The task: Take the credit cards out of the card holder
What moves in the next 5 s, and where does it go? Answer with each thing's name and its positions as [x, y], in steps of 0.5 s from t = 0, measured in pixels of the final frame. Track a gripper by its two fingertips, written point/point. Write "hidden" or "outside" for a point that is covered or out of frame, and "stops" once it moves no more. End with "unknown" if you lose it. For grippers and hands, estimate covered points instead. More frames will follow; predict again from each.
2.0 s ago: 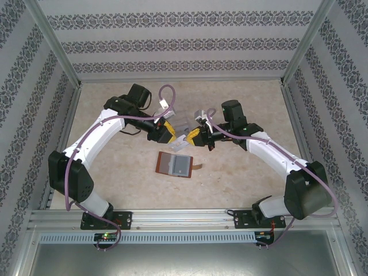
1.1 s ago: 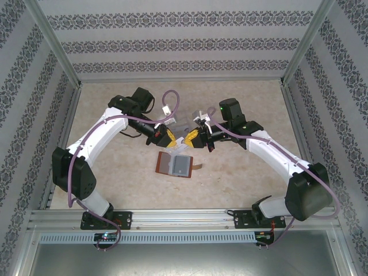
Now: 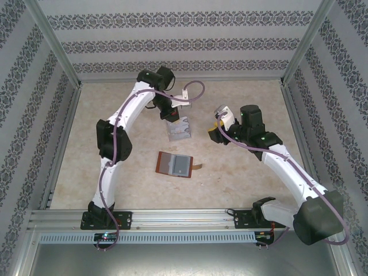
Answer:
white patterned credit card: [178, 123] [178, 127] [178, 126] [178, 125] [178, 126] [178, 130] stops
robot's left gripper: [180, 121]/[180, 121] [181, 125]/[181, 125] [181, 128]/[181, 128] [180, 123]/[180, 123] [180, 124]/[180, 124] [181, 129]/[181, 129] [181, 127]/[182, 131] [179, 120]/[181, 122] [175, 128]/[177, 127] [179, 146]/[180, 145] [183, 158]/[184, 157]
robot's right gripper: [207, 130]/[212, 124] [208, 131]/[214, 125] [209, 131]/[214, 125] [209, 131]/[214, 125] [209, 131]/[214, 126] [209, 131]/[214, 126] [207, 132]/[212, 127] [197, 141]/[200, 140] [184, 148]/[187, 149] [186, 156]/[186, 156] [189, 159]/[189, 159]

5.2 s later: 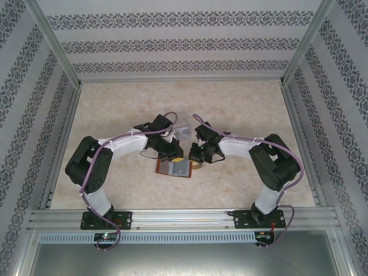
robot's left gripper: [184, 160]/[185, 160] [187, 169]/[188, 168] [184, 171]/[187, 170] [177, 168]/[183, 168] [167, 165]/[176, 166] [161, 160]/[171, 162] [161, 156]/[167, 157] [159, 152]/[166, 154] [156, 158]/[162, 160] [156, 169]/[163, 171] [164, 164]/[170, 164]
robot's right gripper: [189, 159]/[189, 159] [188, 159]/[189, 159] [188, 159]/[189, 159] [188, 159]/[188, 159] [188, 159]/[188, 159] [188, 159]/[188, 159] [188, 159]/[188, 159] [188, 159]/[188, 159] [188, 158]/[189, 159] [187, 151]/[188, 152] [181, 154]/[182, 154]

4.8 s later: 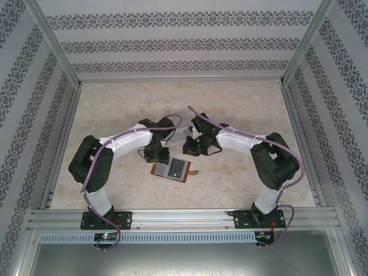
brown leather card holder: [171, 169] [170, 169] [170, 169] [170, 169] [169, 170] [169, 171] [166, 171] [164, 172] [162, 172] [164, 171] [166, 169]
black credit card: [177, 168] [177, 168] [176, 168] [176, 168] [175, 169] [174, 169] [172, 170] [169, 170] [168, 170] [170, 169] [173, 168]
robot's left gripper: [159, 164]/[166, 165] [172, 167]/[174, 167] [168, 171]/[169, 170] [166, 174]/[168, 173] [168, 165]/[171, 164] [166, 171]/[168, 171] [160, 172]/[162, 172] [160, 167]/[163, 167] [163, 169]/[166, 168] [163, 169]/[166, 167] [169, 165]/[172, 163]
robot's right gripper: [182, 153]/[183, 153] [180, 157]/[180, 157] [179, 162]/[179, 162] [180, 156]/[181, 156] [181, 152]/[181, 152] [180, 161]/[181, 162] [180, 162]/[181, 163] [174, 161]/[178, 162] [171, 167]/[175, 168] [175, 166]/[178, 167] [176, 165]/[180, 166]

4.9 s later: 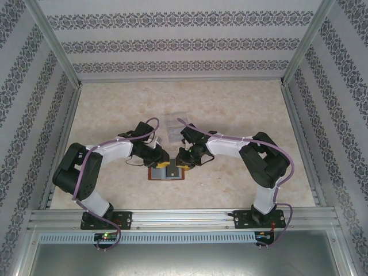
robot's left gripper: [168, 165]/[171, 163] [169, 167]/[172, 165] [167, 168]/[170, 166] [165, 166]/[169, 164] [166, 166]/[167, 166] [163, 168]/[163, 168] [164, 169]/[164, 169] [160, 160]/[162, 159] [162, 162]/[165, 159] [163, 166]/[165, 164] [164, 165]/[167, 163]

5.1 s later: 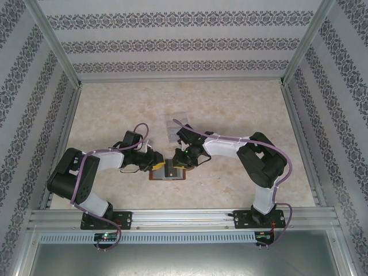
black credit card: [171, 168] [171, 168] [171, 168] [170, 168] [168, 167] [163, 167] [161, 167] [162, 167] [163, 167] [161, 160] [160, 149]
robot's left gripper: [164, 165]/[167, 163] [165, 164]/[167, 162] [166, 166]/[167, 164] [167, 165]/[167, 165] [165, 162]/[165, 162] [161, 163]/[161, 163] [160, 162]/[161, 162] [163, 166]/[165, 165] [164, 168]/[164, 168] [163, 161]/[163, 161] [161, 150]/[161, 150]
robot's right gripper: [172, 166]/[175, 167] [172, 166]/[175, 167] [172, 166]/[175, 167] [172, 166]/[175, 167] [172, 166]/[175, 167] [172, 166]/[175, 167] [172, 167]/[175, 167] [172, 167]/[175, 167] [172, 167]/[175, 167] [180, 163]/[183, 164] [197, 151]/[200, 153]

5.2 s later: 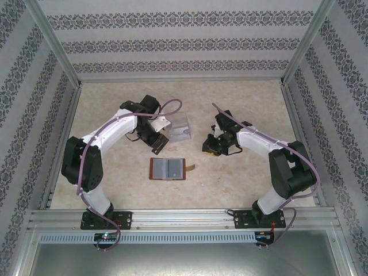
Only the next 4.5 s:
black credit card: [160, 145] [167, 133] [171, 127] [175, 123] stops
robot's left gripper: [161, 147]/[161, 147] [167, 134]/[167, 134] [172, 124]/[172, 124] [177, 120]/[177, 120] [176, 126]/[176, 126] [175, 123]/[176, 127] [175, 118]/[176, 122] [170, 125]/[174, 127] [170, 138]/[174, 137] [176, 158]/[180, 156]
robot's right gripper: [202, 151]/[204, 152] [205, 151]/[208, 153] [206, 150]/[209, 151] [206, 150]/[209, 151] [206, 150]/[209, 151] [206, 150]/[209, 151] [200, 152]/[202, 153] [185, 157]/[188, 157] [183, 163]/[186, 163] [186, 167]/[189, 168]

